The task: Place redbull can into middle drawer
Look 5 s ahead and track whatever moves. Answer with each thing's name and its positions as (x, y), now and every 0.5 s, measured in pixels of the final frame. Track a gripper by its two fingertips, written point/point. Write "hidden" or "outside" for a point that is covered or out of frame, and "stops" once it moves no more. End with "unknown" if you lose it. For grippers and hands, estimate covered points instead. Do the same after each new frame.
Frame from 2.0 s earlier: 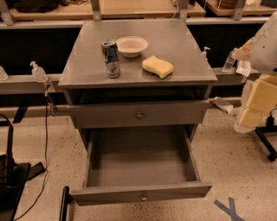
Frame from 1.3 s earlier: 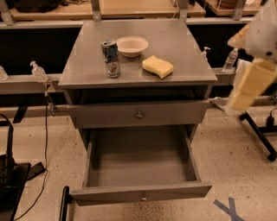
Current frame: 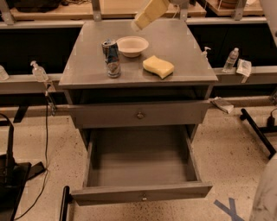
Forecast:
blue and silver Red Bull can: (111, 59) (111, 59) (111, 59) (111, 59) (111, 59) (111, 59) (111, 59) (113, 53) (115, 37) (122, 29) (119, 34)
robot gripper with yellow fingers: (134, 28)/(141, 0) (127, 35)/(138, 1) (113, 43)/(135, 6) (102, 47)/(131, 12) (99, 51)/(128, 18) (97, 57)/(125, 27) (96, 57)/(118, 35) (99, 46)/(111, 33) (102, 28)/(112, 18) (108, 19)/(119, 6) (105, 25)/(115, 11)

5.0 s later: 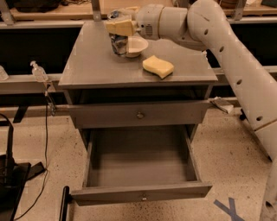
blue and silver Red Bull can: (119, 34) (119, 41) (119, 48) (123, 61) (134, 84) (140, 99) (139, 99) (147, 116) (156, 133) (159, 145) (161, 158)
robot gripper with yellow fingers: (105, 25)/(115, 11) (106, 31)/(117, 18) (107, 37)/(120, 25) (112, 50)/(124, 38) (124, 76)/(133, 63) (132, 93)/(139, 80) (130, 93)/(137, 79) (138, 112)/(143, 99) (147, 131)/(148, 118) (152, 145)/(154, 132) (154, 159)/(156, 146)

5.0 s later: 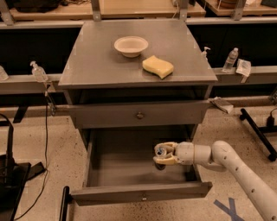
blue and silver Red Bull can: (161, 158) (158, 158) (155, 159) (152, 159) (152, 158) (152, 158) (154, 159) (153, 159) (152, 160) (151, 160) (150, 161)
robot gripper with yellow fingers: (154, 159)/(156, 146) (151, 159)/(153, 146) (148, 159)/(150, 147) (146, 159)/(147, 148) (145, 158)/(147, 147) (146, 158)/(147, 147) (147, 158)/(148, 148) (146, 159)/(148, 148) (146, 159)/(147, 147) (144, 159)/(146, 145) (146, 169)/(150, 138)

